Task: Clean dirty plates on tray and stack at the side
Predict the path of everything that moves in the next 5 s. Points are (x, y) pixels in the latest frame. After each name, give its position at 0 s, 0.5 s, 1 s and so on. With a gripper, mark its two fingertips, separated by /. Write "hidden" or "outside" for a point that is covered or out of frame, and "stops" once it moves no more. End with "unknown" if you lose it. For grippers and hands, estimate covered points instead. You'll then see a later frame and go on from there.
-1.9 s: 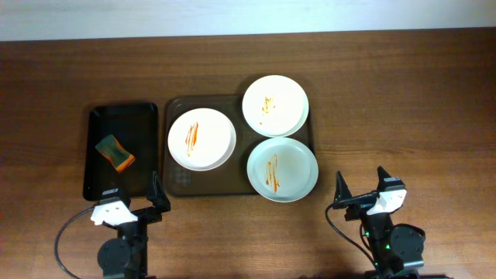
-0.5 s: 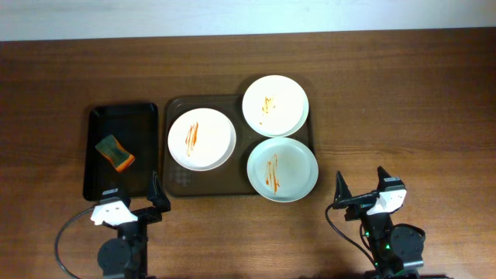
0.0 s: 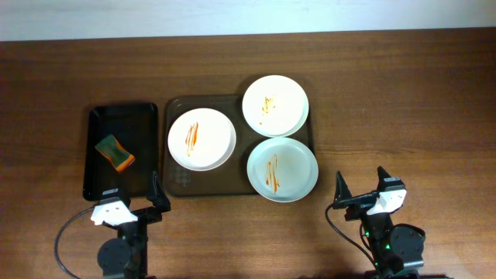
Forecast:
robot's left gripper: (112, 186)/(151, 176) (112, 186)/(151, 176) (112, 186)/(151, 176) (117, 181)/(156, 174) (113, 177)/(154, 172) (110, 175)/(153, 172) (104, 165)/(152, 163) (112, 143)/(156, 143) (130, 138)/(168, 135) (92, 145)/(130, 130) (93, 152)/(126, 137)
robot's right gripper: (339, 173)/(377, 168) (339, 173)/(377, 168) (339, 173)/(377, 168) (340, 171)/(379, 166) (344, 166)/(385, 160) (348, 163)/(390, 157) (356, 161)/(401, 153) (313, 113)/(348, 97) (228, 105)/(247, 98) (233, 125)/(242, 123) (234, 134)/(234, 134)

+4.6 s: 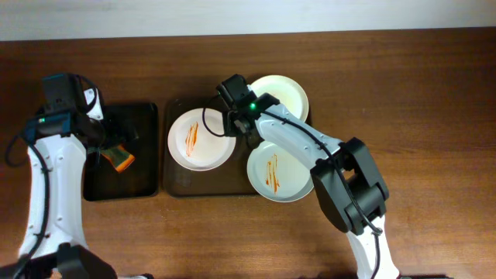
orange and green sponge: (115, 153) (115, 154) (116, 154) (122, 147) (149, 113) (179, 132) (202, 149) (191, 143) (187, 137) (197, 127) (201, 125)
pale pink plate: (201, 139) (201, 139) (201, 139) (202, 139) (202, 139) (204, 143) (205, 144) (201, 135) (201, 128) stops
robot's left gripper: (93, 146)/(130, 132) (93, 152)/(125, 138) (106, 154)/(118, 147) (112, 151)/(113, 150) (141, 106)/(141, 106) (190, 126)/(190, 126) (206, 148)/(206, 148) (193, 122)/(193, 122) (179, 130)/(179, 130) (205, 119)/(205, 119) (206, 107)/(206, 107)
robot's right gripper: (233, 125)/(242, 124) (233, 134)/(234, 134) (233, 135)/(233, 135) (233, 135)/(233, 135) (233, 136)/(234, 136) (235, 135)/(235, 135) (235, 135)/(236, 135) (232, 132)/(233, 132) stops

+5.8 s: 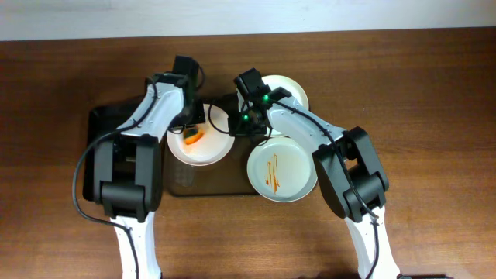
orange and green sponge: (192, 132) (203, 136) (196, 108) (181, 83) (173, 92) (167, 95) (160, 95) (156, 96) stops
pale pink plate: (201, 135) (205, 135) (207, 136) (204, 142) (206, 144) (219, 129) (224, 111) (236, 106) (294, 112) (355, 121) (358, 139)
robot's left gripper: (187, 123)/(187, 123) (197, 140)/(197, 140) (199, 109)/(199, 109) (171, 71)/(171, 71) (173, 79)/(173, 79) (162, 85)/(162, 85) (152, 84)/(152, 84) stops
robot's right gripper: (233, 131)/(233, 131) (237, 131)/(237, 131) (238, 132)/(238, 132) (230, 148)/(239, 148) (233, 147)/(233, 147) (268, 110)/(268, 110) (255, 105)/(256, 104) (244, 114)/(244, 114) (333, 96)/(333, 96) (382, 138)/(382, 138) (371, 123)/(385, 130)

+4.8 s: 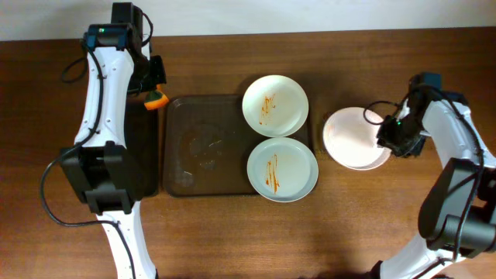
orange and green sponge: (156, 98) (156, 98) (156, 98) (156, 98) (156, 98) (177, 115) (191, 142) (207, 172) (202, 153) (194, 129) (194, 139)
pale blue plate: (282, 170) (282, 170) (277, 170) (236, 163) (213, 151) (209, 150) (209, 152) (210, 155) (206, 138) (207, 134) (204, 141)
robot's left gripper: (152, 86)/(152, 86) (152, 86)/(152, 86) (152, 87)/(152, 87) (152, 87)/(152, 87) (152, 87)/(152, 87) (176, 105)/(176, 105) (194, 139)/(194, 139) (212, 168)/(212, 168) (198, 143)/(198, 143) (192, 117)/(192, 117) (219, 136)/(219, 136)
robot's right gripper: (379, 146)/(390, 151) (314, 152)/(328, 156) (310, 177)/(311, 177) (258, 159)/(258, 159) (243, 151)/(251, 151) (242, 148)/(242, 148) stops

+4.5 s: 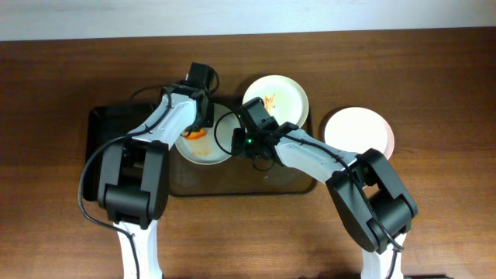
orange and green sponge: (194, 129) (194, 139) (194, 150) (190, 125) (187, 104) (185, 103) stops
pale blue plate: (207, 134) (204, 141) (202, 149) (204, 153) (211, 148) (226, 131) (244, 118) (277, 116) (308, 119) (334, 128) (360, 137)
robot's left gripper: (192, 117)/(192, 117) (219, 136)/(219, 136) (193, 142)/(193, 142) (191, 125)/(191, 125) (186, 98)/(186, 98) (186, 95)/(186, 95) stops
robot's right gripper: (238, 147)/(238, 147) (241, 148)/(241, 148) (237, 149)/(237, 149) (237, 152)/(237, 152) (236, 152)/(236, 152) (263, 121)/(264, 121) (267, 116)/(267, 116) (266, 133)/(267, 133) (382, 127)/(383, 127) (378, 137)/(390, 145) (299, 112)/(306, 115)

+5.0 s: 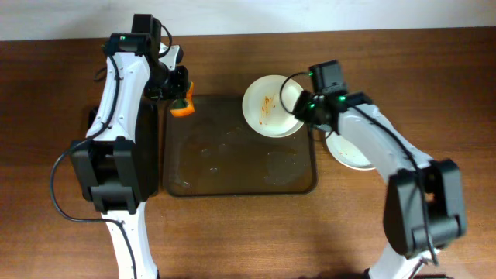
orange and green sponge: (183, 101) (183, 101) (182, 101) (182, 101) (213, 133) (225, 143) (208, 137) (218, 151) (229, 132) (211, 135) (205, 122)
cream white plate: (275, 106) (255, 125) (234, 143) (222, 139) (226, 134) (227, 135) (225, 132) (224, 138) (228, 127) (224, 137) (222, 139)
robot's left gripper: (183, 94)/(183, 94) (183, 94)/(183, 94) (182, 94)/(182, 94) (182, 94)/(182, 94) (216, 125)/(216, 125) (231, 137)/(231, 137) (200, 127)/(200, 127) (222, 147)/(222, 147) (230, 124)/(230, 124) (201, 121)/(201, 121) (214, 142)/(214, 142)
robot's right gripper: (299, 112)/(306, 115) (288, 140)/(289, 140) (253, 132)/(268, 132) (254, 141)/(254, 141) (257, 139)/(257, 139) (258, 139)/(258, 139) (257, 137)/(257, 137) (256, 139)/(256, 139) (258, 136)/(259, 136) (254, 138)/(254, 138) (254, 140)/(254, 140)

